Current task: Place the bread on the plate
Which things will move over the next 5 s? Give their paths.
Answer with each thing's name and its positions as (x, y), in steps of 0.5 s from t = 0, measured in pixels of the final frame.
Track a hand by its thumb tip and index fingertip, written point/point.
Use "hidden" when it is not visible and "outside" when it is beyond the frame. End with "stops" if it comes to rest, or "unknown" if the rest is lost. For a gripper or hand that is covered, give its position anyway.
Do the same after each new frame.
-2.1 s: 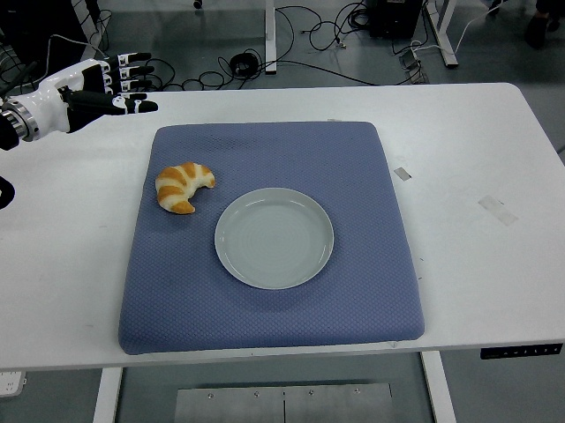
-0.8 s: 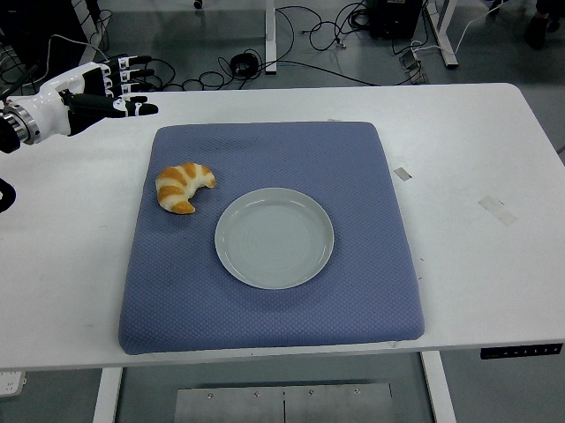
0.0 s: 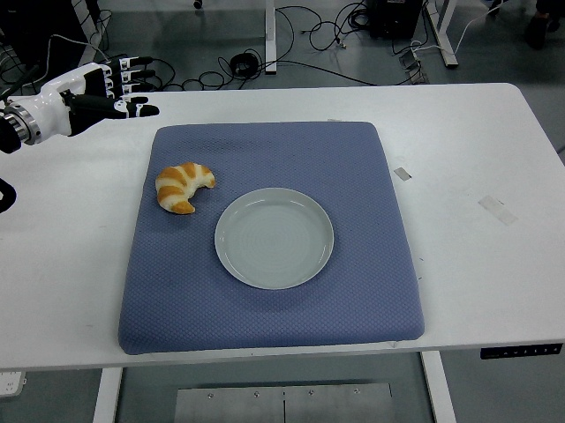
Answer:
croissant bread: (184, 186) (184, 186) (184, 186) (184, 186) (184, 186) (184, 186) (184, 186) (183, 191) (179, 199) (177, 196) (206, 177)
black and white robot hand: (159, 111)/(153, 60) (161, 115)/(156, 62) (164, 124)/(163, 67) (165, 153)/(176, 95) (170, 173)/(187, 117) (181, 188)/(197, 134) (187, 201)/(201, 148) (189, 203)/(202, 160) (188, 196)/(200, 170) (186, 186)/(197, 167) (216, 168)/(228, 148)

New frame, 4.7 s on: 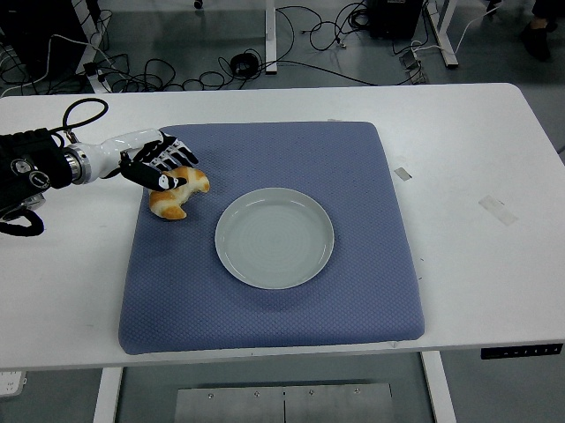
croissant bread: (177, 191) (226, 168) (259, 188) (272, 210) (273, 222) (272, 230) stops
black and white robot hand: (186, 182)/(198, 162) (235, 158)/(249, 138) (269, 179)/(286, 159) (284, 200)/(300, 182) (284, 212)/(300, 194) (282, 220)/(298, 199) (278, 222)/(297, 191) (278, 221)/(299, 175) (277, 197)/(293, 143) (263, 152)/(269, 98) (241, 127)/(240, 74)

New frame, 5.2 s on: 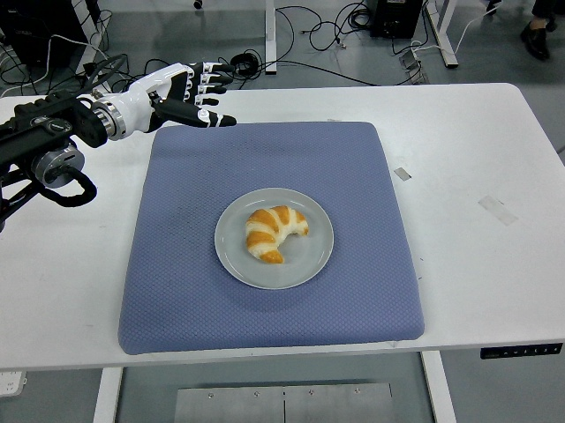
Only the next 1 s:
black and white robot hand: (236, 122)/(235, 68) (231, 103)/(226, 45) (226, 101)/(217, 45)

